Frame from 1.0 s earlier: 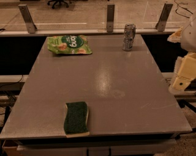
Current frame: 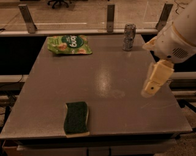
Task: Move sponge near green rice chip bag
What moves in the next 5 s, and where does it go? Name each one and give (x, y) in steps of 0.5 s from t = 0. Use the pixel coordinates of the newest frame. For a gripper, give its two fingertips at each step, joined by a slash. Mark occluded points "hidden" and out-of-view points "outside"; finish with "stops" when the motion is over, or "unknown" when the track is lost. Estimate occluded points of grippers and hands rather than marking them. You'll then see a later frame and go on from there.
green and yellow sponge: (77, 119) (77, 119) (77, 119) (77, 119) (77, 119) (77, 119) (77, 119) (76, 112) (83, 98) (91, 85) (94, 80)
robot gripper with yellow fingers: (145, 95)/(143, 47) (122, 104)/(120, 57) (110, 111)/(108, 63) (107, 114)/(103, 65) (95, 125)/(90, 76) (88, 134)/(83, 86) (82, 137)/(80, 95) (81, 128)/(81, 94) (88, 114)/(89, 82) (96, 101)/(97, 68) (99, 97)/(101, 64)

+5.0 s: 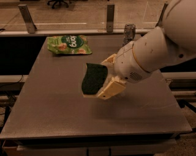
green and yellow sponge: (94, 80) (92, 72) (90, 64) (91, 57) (90, 54) (89, 53) (90, 54) (91, 56) stops
robot gripper with yellow fingers: (99, 97)/(101, 64) (95, 88)/(98, 58) (93, 78)/(96, 51) (92, 69)/(97, 46) (91, 65)/(97, 44) (89, 63)/(96, 44) (90, 64)/(97, 44) (90, 66)/(100, 43) (92, 67)/(106, 37) (103, 65)/(118, 31) (120, 63)/(135, 23)

